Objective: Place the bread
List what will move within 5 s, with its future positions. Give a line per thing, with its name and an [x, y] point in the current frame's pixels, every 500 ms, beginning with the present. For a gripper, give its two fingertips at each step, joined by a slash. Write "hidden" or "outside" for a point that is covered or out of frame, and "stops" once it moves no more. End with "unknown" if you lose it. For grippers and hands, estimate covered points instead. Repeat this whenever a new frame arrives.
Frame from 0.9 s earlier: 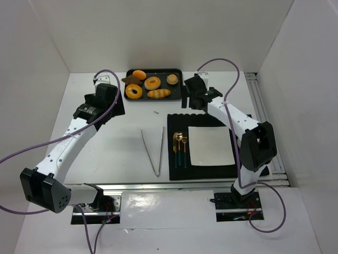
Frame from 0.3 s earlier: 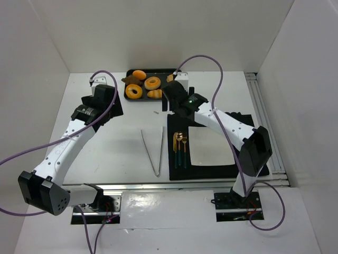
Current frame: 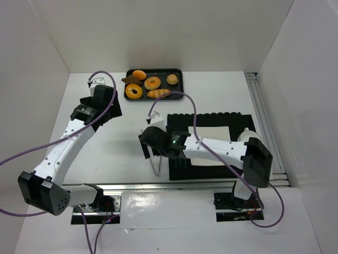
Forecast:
metal tongs: [154, 150] [154, 150] [154, 150] [154, 150] [158, 120] [173, 82] [176, 86] [176, 87] [174, 88] [173, 88] [178, 92]
robot's left gripper: [95, 115]/[114, 111] [95, 115]/[115, 111] [92, 116]/[112, 111] [87, 117]/[107, 112] [87, 117]/[107, 111] [89, 111]/[109, 106] [91, 109]/[111, 105] [92, 109]/[112, 106] [97, 109]/[116, 106] stops
robot's right gripper: [148, 149]/[166, 143] [148, 161]/[164, 155] [149, 158]/[165, 153] [147, 151]/[161, 148] [147, 134]/[152, 133] [169, 82]/[175, 82] [174, 87]/[182, 89] [172, 91]/[181, 93] [170, 90]/[178, 92] [172, 89]/[175, 90] [171, 87]/[175, 88]

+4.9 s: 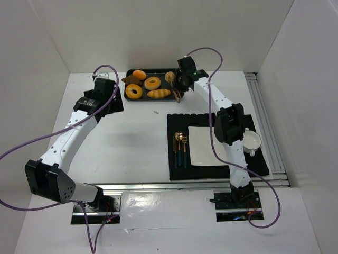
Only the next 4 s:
small round bread bun: [170, 77] [189, 85] [204, 108] [214, 138] [215, 141] stops
metal tongs: [174, 88] [196, 105] [211, 128] [219, 153] [221, 145] [213, 119] [205, 104] [201, 100] [201, 100]
robot's right gripper: [172, 89]/[175, 90] [184, 95]/[187, 96] [212, 137]/[216, 138] [216, 152]/[222, 155] [215, 145]/[228, 150] [210, 123]/[222, 128] [200, 94]/[210, 98] [197, 84]/[212, 88] [220, 96]/[236, 104]

